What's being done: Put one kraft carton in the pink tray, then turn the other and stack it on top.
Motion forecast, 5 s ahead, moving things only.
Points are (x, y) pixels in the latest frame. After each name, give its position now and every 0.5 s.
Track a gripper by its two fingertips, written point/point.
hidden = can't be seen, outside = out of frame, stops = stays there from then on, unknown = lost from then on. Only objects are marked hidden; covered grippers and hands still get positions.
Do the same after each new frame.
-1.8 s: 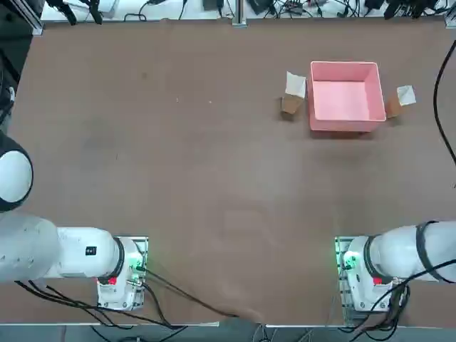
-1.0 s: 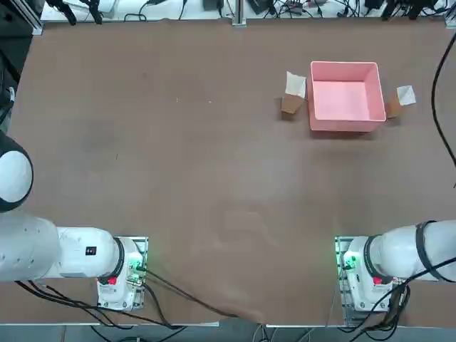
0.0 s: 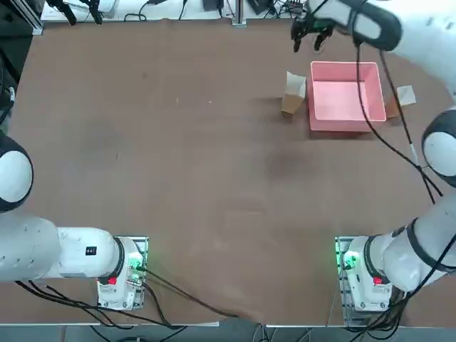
kraft carton with white top: (294, 93) (294, 93) (294, 93) (294, 93) (297, 87) (313, 63) (333, 43) (361, 49) (365, 61) (359, 73) (352, 83)
right gripper: (296, 52)/(316, 51) (284, 71)/(302, 69) (281, 85)/(296, 84) (282, 91)/(294, 89) (287, 89)/(295, 87) (301, 66)/(308, 61) (322, 47)/(328, 40) (358, 54)/(361, 47) (367, 71)/(368, 61) (363, 84)/(363, 74) (357, 95)/(356, 84)

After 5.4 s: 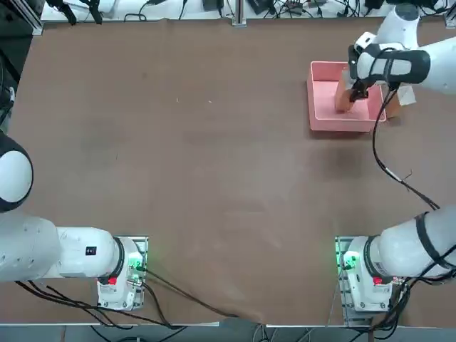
kraft carton with white top: (400, 102) (400, 102) (400, 102) (400, 102) (400, 102) (400, 102) (400, 102) (400, 102) (400, 102) (399, 100) (404, 89)
right gripper: (352, 101)/(351, 90) (353, 103)/(351, 88) (369, 91)/(370, 74) (385, 79)/(389, 60) (394, 76)/(401, 60) (395, 83)/(406, 74) (395, 90)/(410, 88) (391, 96)/(405, 94) (389, 100)/(401, 98) (392, 100)/(400, 98) (399, 88)/(406, 84)

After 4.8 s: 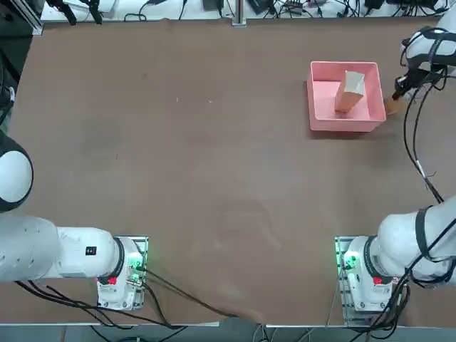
kraft carton with white top: (399, 99) (410, 79) (398, 64) (382, 60) (369, 59) (366, 57) (361, 64) (360, 68) (359, 71) (359, 73) (358, 76)
right gripper: (394, 99)/(401, 95) (403, 77)/(410, 72) (390, 60)/(398, 54) (374, 56)/(381, 50) (361, 57)/(367, 50) (363, 56)/(366, 47) (362, 68)/(363, 58) (363, 74)/(363, 63) (364, 77)/(363, 66) (364, 79)/(363, 68) (362, 82)/(361, 71)

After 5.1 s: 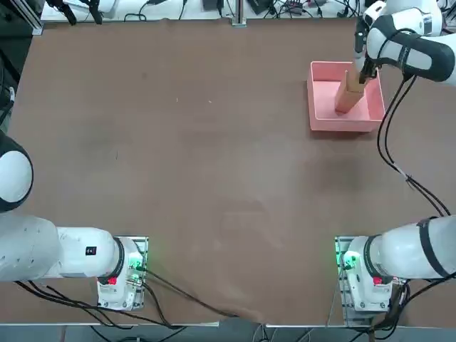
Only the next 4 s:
kraft carton with white top: (358, 76) (351, 89) stops
right gripper: (361, 83)/(361, 71) (360, 88)/(357, 56) (365, 67)/(365, 31) (368, 35)/(380, 15) (372, 20)/(396, 16) (380, 22)/(408, 22) (389, 19)/(417, 20) (386, 18)/(414, 19) (385, 16)/(413, 17)

